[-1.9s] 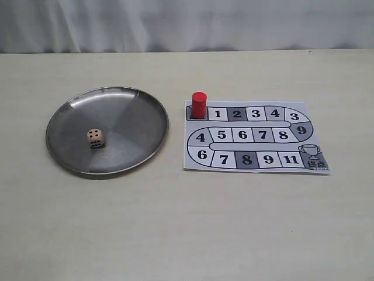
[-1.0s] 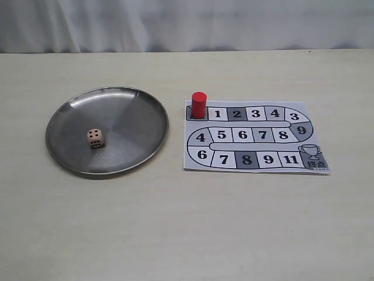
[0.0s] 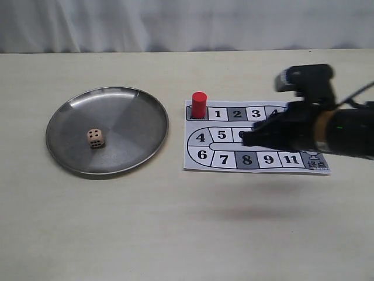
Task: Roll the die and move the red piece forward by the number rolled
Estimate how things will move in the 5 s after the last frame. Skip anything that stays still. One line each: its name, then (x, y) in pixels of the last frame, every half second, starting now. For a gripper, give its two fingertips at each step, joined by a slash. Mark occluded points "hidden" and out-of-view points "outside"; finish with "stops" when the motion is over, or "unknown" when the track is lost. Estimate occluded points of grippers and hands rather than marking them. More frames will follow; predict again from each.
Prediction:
wooden die: (96, 138) (96, 138) (96, 138) hidden hidden (207, 110) (209, 113) (196, 161) (181, 181) (166, 196) (162, 198)
robot's right gripper: (252, 128)/(254, 128) (175, 106)/(177, 105) (74, 135)/(107, 118) (83, 147)/(100, 135) (124, 67)/(143, 57) (201, 119)/(218, 112) (201, 117)/(218, 110) (192, 113)/(223, 101) (200, 110)/(216, 103) (203, 137)/(205, 136) (182, 207)/(183, 205)

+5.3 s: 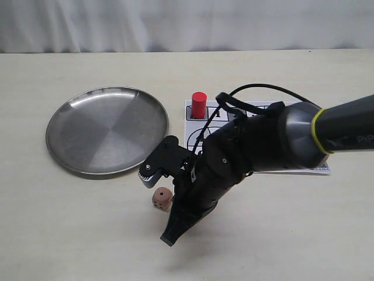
red cylindrical game piece: (199, 105) (199, 105) hidden (199, 105) (199, 105) (199, 105) (208, 85) (220, 58) (219, 104) stops
robot's right gripper: (181, 213)/(182, 210) (181, 214)/(182, 211) (171, 166)/(173, 164) (197, 99)/(211, 92) (184, 99)/(212, 88) (190, 105)/(205, 99) (191, 94)/(206, 88) (210, 56)/(228, 51) (210, 108)/(225, 103) (234, 5)/(238, 4) (288, 14)/(291, 13)

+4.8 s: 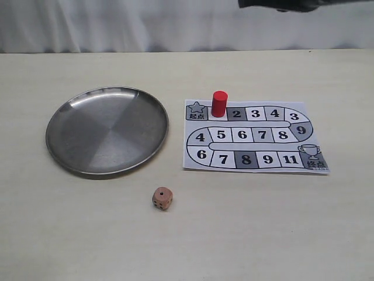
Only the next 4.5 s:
robot's right gripper: outside (334, 87)/(337, 86) (369, 160)/(372, 159) (369, 168)/(372, 166) outside outside outside stops

